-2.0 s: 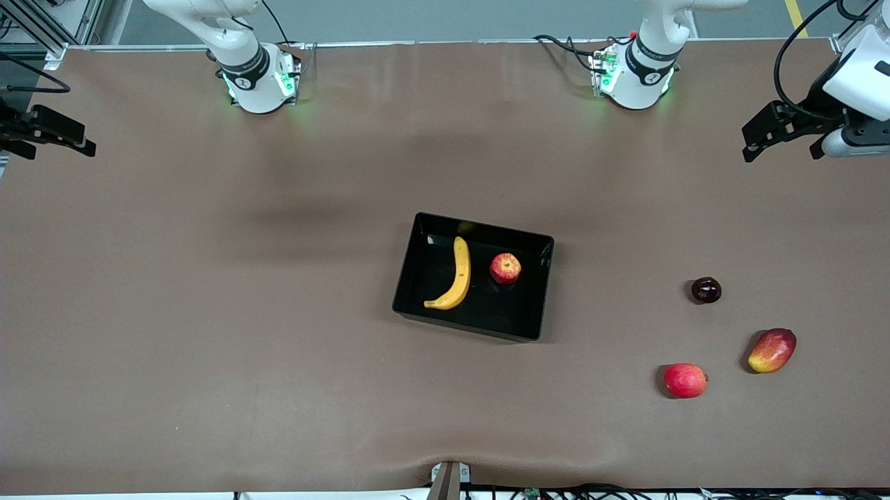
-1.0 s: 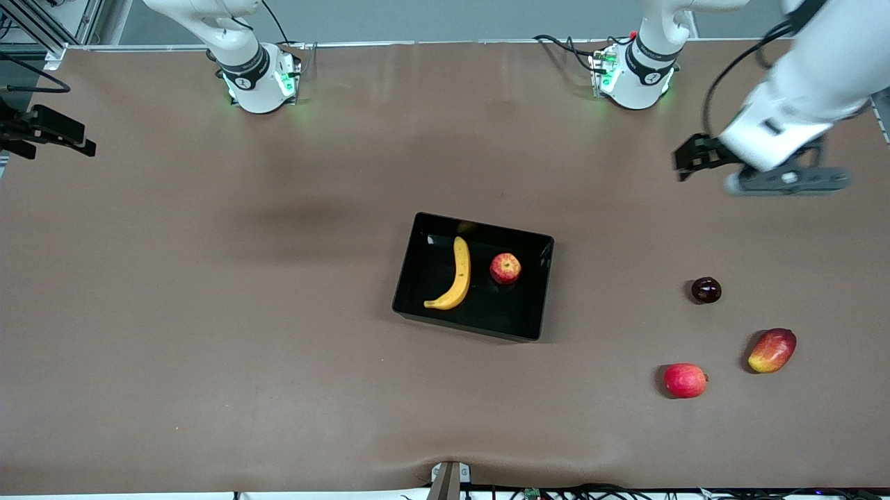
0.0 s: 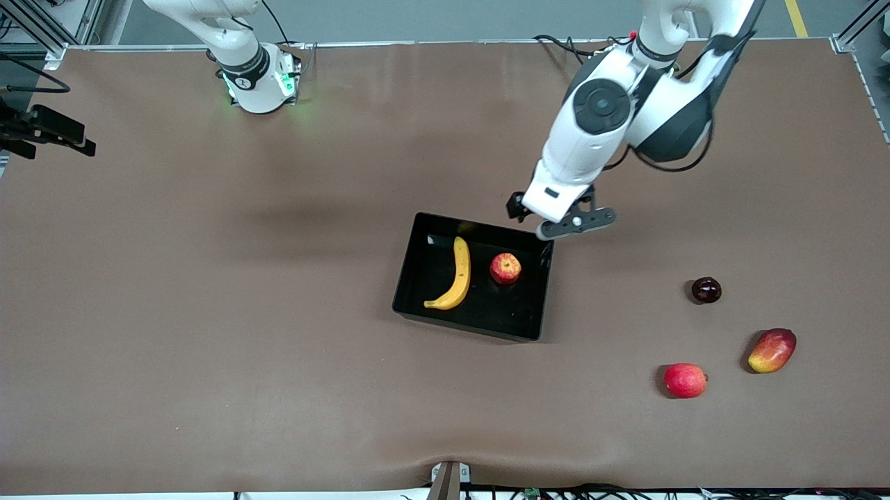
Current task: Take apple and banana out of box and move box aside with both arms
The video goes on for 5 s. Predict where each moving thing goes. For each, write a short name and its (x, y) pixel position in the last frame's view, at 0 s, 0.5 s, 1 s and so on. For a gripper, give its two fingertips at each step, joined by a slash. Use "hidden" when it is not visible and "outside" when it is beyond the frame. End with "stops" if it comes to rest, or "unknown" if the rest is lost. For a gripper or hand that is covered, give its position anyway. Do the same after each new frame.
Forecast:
red-yellow apple: (506, 268) (506, 268) (506, 268) (506, 272) (512, 279) (561, 284) (646, 307) (673, 318) stops
robot's left gripper: (521, 219)/(563, 210) (498, 252)/(535, 240) (490, 266)/(524, 253) (489, 268)/(517, 258) (493, 279)/(517, 270) (547, 278)/(578, 271) (636, 300)/(666, 298) (662, 311)/(689, 312) (658, 315)/(692, 317) (630, 310)/(671, 307) (534, 283)/(575, 279)

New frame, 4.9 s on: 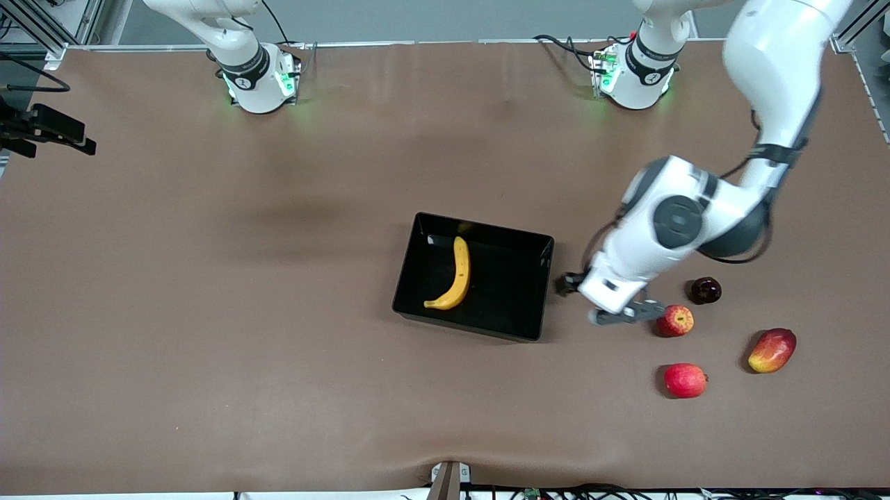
yellow banana: (456, 278) (456, 278) (456, 278) (456, 278) (456, 278) (456, 278) (456, 286) (484, 299) (585, 313) (669, 329) (731, 347)
robot's left gripper: (562, 292)/(603, 286) (487, 277)/(528, 273) (463, 278)/(501, 277) (446, 276)/(482, 278) (441, 275)/(476, 279) (446, 278)/(470, 281) (450, 289)/(464, 290) (478, 300)/(494, 300) (575, 314)/(592, 315) (684, 329)/(701, 330) (726, 351)/(742, 352)
robot's right gripper: (37, 152)/(93, 149) (37, 152)/(92, 149) (36, 152)/(91, 149) (36, 154)/(91, 151) (47, 157)/(101, 154) (55, 166)/(108, 163) (59, 166)/(112, 163) (96, 168)/(147, 165) (163, 200)/(209, 200) (284, 251)/(326, 256) (358, 271)/(397, 274)

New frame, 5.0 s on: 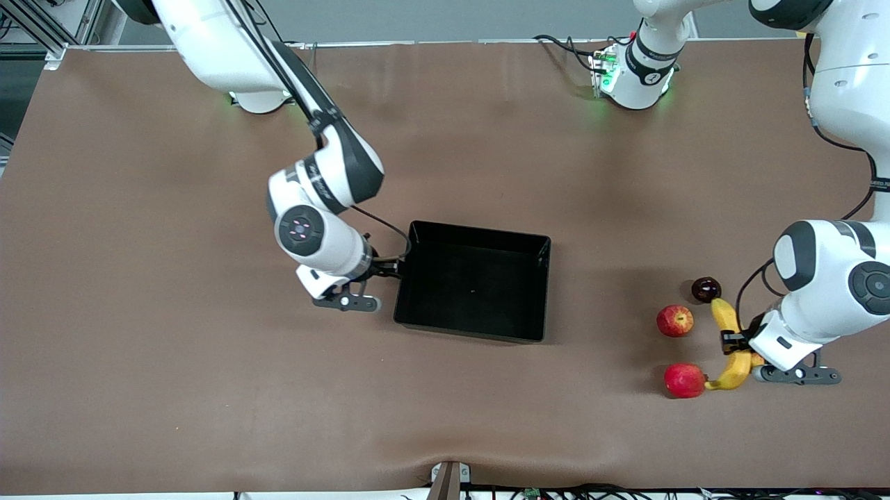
yellow banana: (731, 347) (755, 335) (738, 320) (735, 318) stops
black rectangular box: (473, 281) (473, 281) (473, 285) (420, 290) (344, 281) (265, 270) (186, 260) stops
robot's left gripper: (726, 351)/(742, 352) (755, 340)/(772, 342) (733, 323)/(748, 325) (735, 321)/(751, 324) (734, 323)/(764, 329) (751, 318)/(802, 328) (758, 290)/(813, 294) (772, 225)/(834, 226) (798, 183)/(864, 181) (780, 160)/(844, 159) (769, 154)/(832, 155)
robot's right gripper: (358, 271)/(397, 274) (398, 267)/(429, 271) (408, 272)/(411, 273) (353, 268)/(355, 269) (228, 270)/(230, 270) (132, 263)/(134, 263) (121, 256)/(123, 256) (126, 255)/(133, 255) (67, 279)/(103, 269) (8, 252)/(57, 233) (8, 220)/(61, 206)

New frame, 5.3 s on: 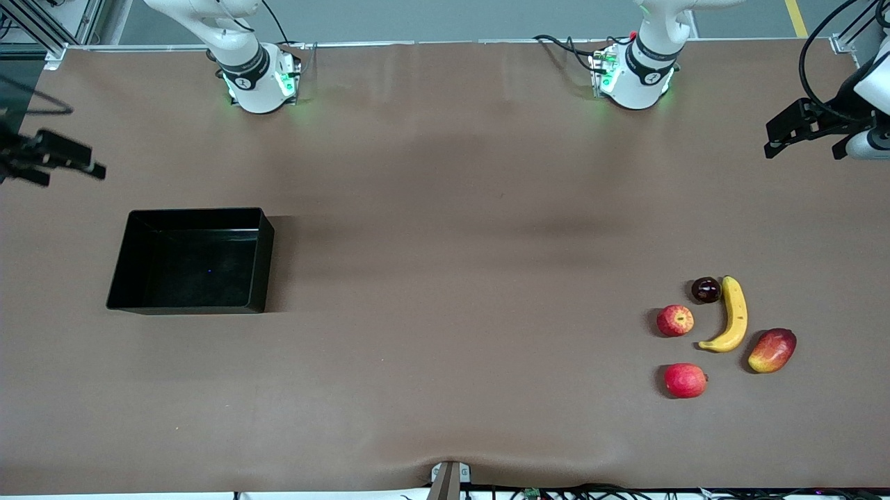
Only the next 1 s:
robot's right gripper: (50, 182)/(102, 175) (73, 155)/(131, 148) (51, 176)/(111, 170)

